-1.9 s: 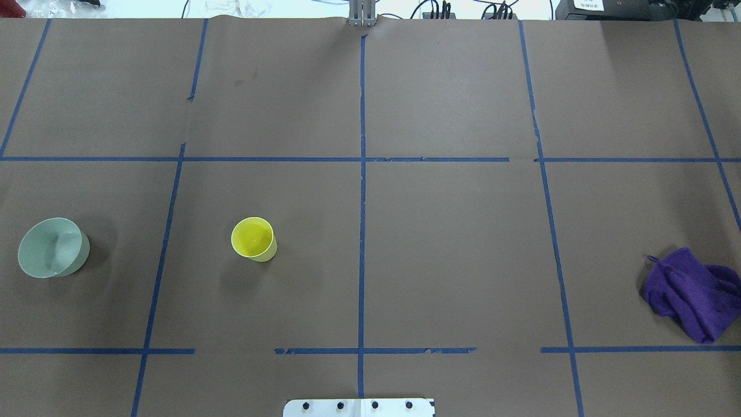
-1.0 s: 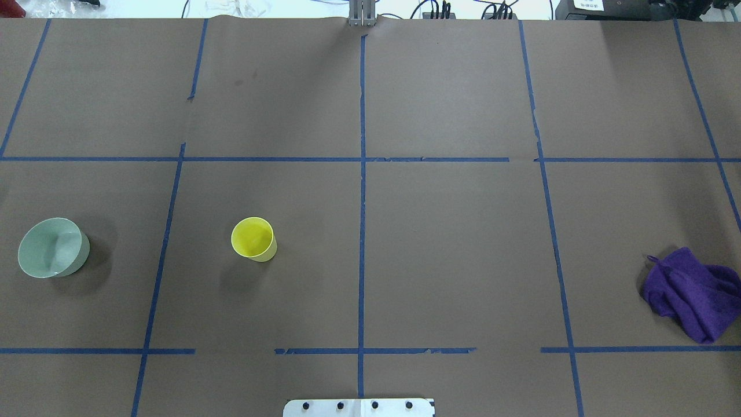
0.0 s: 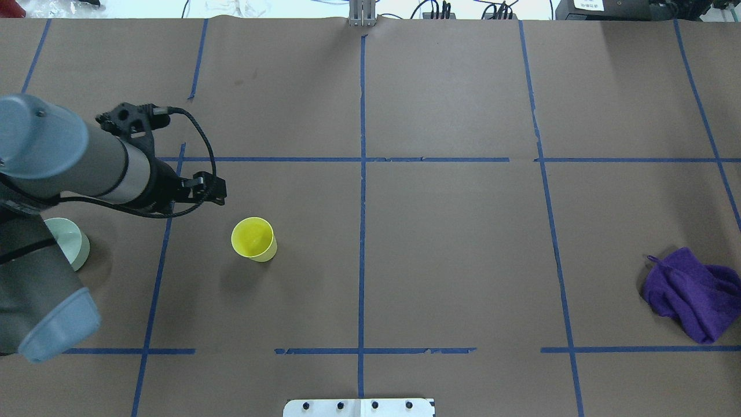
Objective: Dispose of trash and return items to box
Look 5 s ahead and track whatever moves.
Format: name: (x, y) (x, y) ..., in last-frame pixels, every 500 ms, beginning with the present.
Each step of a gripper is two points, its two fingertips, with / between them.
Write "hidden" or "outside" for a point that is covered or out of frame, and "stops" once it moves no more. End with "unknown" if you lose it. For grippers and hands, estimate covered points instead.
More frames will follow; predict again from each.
yellow cup: (254, 239) (254, 239) (254, 241) (241, 219) (212, 176) (173, 134) (124, 105) (64, 87) (39, 81) stops
purple cloth: (692, 294) (692, 294) (692, 294) (692, 294) (692, 294) (692, 294) (692, 294) (692, 294) (691, 295) (688, 292) (694, 278)
left gripper: (226, 186)/(223, 199) (252, 220)/(246, 230) (258, 235)/(251, 245) (237, 213)/(231, 225) (204, 169)/(197, 183) (162, 126)/(155, 141) (110, 95)/(104, 111) (47, 81)/(40, 95) (20, 77)/(12, 90) stops
right gripper: outside outside outside outside outside (728, 243)/(729, 251) (711, 255)/(711, 264) (677, 278)/(677, 288) (671, 289)/(672, 298) (678, 286)/(679, 294) (694, 269)/(696, 277)

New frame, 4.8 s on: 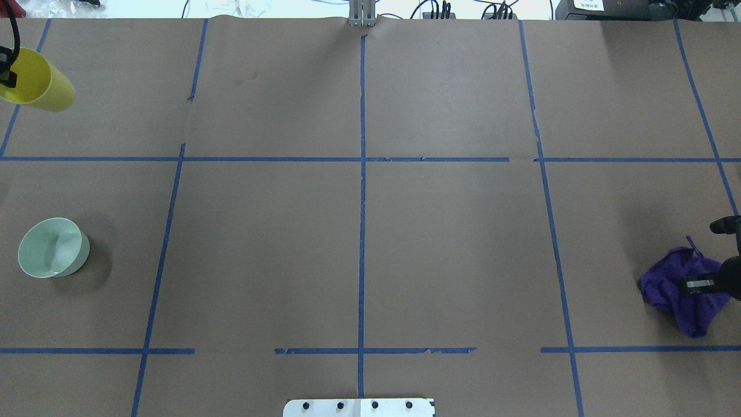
purple cloth: (685, 288) (702, 267) (718, 247) hidden hidden hidden hidden hidden hidden hidden hidden
right gripper: (681, 281)/(682, 290) (709, 256)/(711, 264) (734, 233)/(736, 241) outside outside outside outside outside outside outside outside

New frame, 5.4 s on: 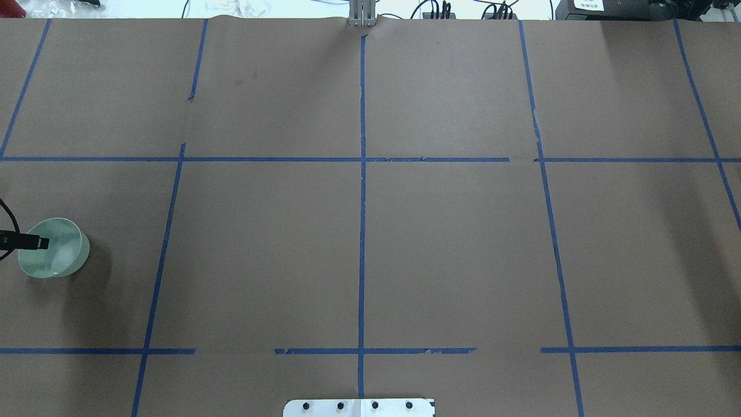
pale green bowl: (53, 248) (51, 253) (49, 257) (26, 245) hidden hidden hidden hidden hidden hidden hidden
left gripper: (49, 243)/(32, 247) (42, 249)/(29, 253) (36, 255)/(26, 259) (9, 244)/(2, 249) outside outside outside outside outside outside outside

